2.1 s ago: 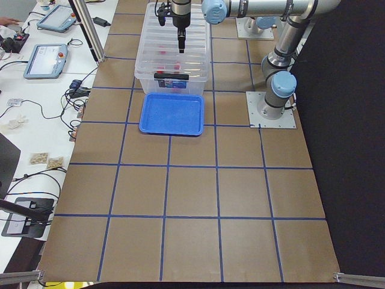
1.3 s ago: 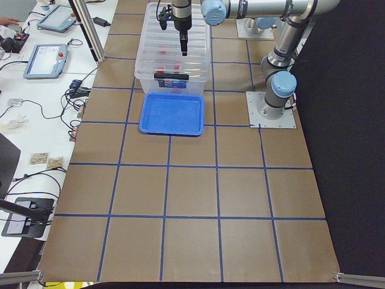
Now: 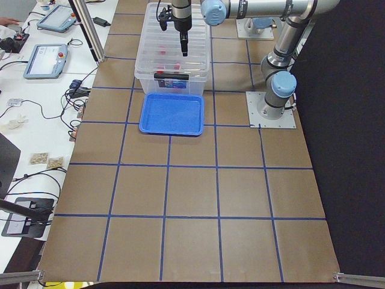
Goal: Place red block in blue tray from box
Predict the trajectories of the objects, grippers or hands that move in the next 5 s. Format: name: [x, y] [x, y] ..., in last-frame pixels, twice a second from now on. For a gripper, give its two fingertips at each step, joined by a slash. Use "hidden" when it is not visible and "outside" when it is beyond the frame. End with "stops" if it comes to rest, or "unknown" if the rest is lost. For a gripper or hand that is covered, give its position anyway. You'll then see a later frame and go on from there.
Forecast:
clear plastic box lid: [175, 38] [175, 37] [175, 36] [175, 33] [176, 29] [176, 25] [177, 20] [177, 15] [177, 12] stops
robot's left gripper: [185, 57]/[185, 44] [184, 57]/[183, 44] [184, 58]/[183, 45] [184, 58]/[183, 45] [184, 58]/[183, 46] [183, 59]/[182, 46] [180, 60]/[179, 47] [176, 60]/[175, 47] [174, 60]/[173, 48] [173, 67]/[173, 56] [174, 75]/[174, 65]
robot's right gripper: outside [181, 6]/outside [181, 8]/[183, 0] [182, 7]/outside [182, 6]/outside [182, 2]/outside outside outside outside outside outside

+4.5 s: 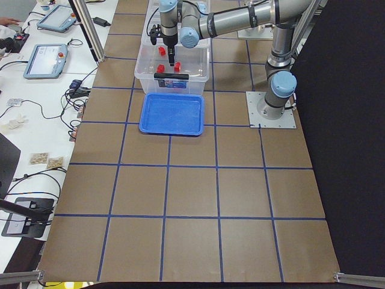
red block: hidden hidden hidden hidden hidden hidden hidden hidden hidden [160, 85] [163, 98]
robot's left gripper: [173, 66]/[173, 56] [174, 74]/[174, 65] [174, 80]/[173, 70] [173, 83]/[172, 74] [175, 84]/[174, 76] [175, 82]/[175, 78] [172, 77]/[171, 74] [170, 62]/[169, 59] [165, 64]/[164, 61] [166, 95]/[166, 91] [167, 110]/[168, 106]

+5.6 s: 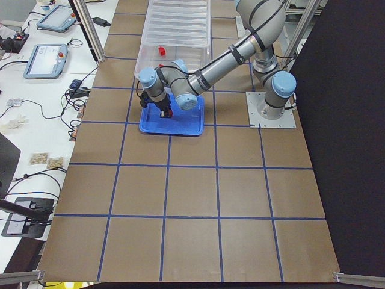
robot's left gripper: [171, 117]/[171, 113] [170, 121]/[172, 110] [162, 115]/[164, 101] [165, 90]/[166, 76] [174, 64]/[176, 51] [185, 56]/[187, 44] [189, 56]/[191, 44] stops

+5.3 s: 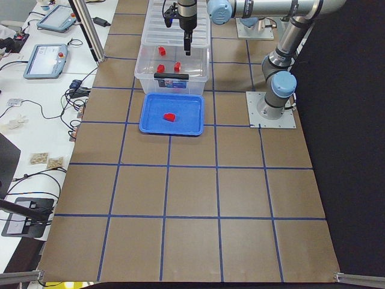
clear plastic box lid: [177, 12] [177, 15] [177, 18] [176, 22] [176, 25] [176, 29] [175, 32] [175, 34] stops
robot's right gripper: outside outside outside outside [183, 0]/outside [182, 4]/outside [183, 5]/outside [183, 7]/outside [181, 5]/outside outside outside

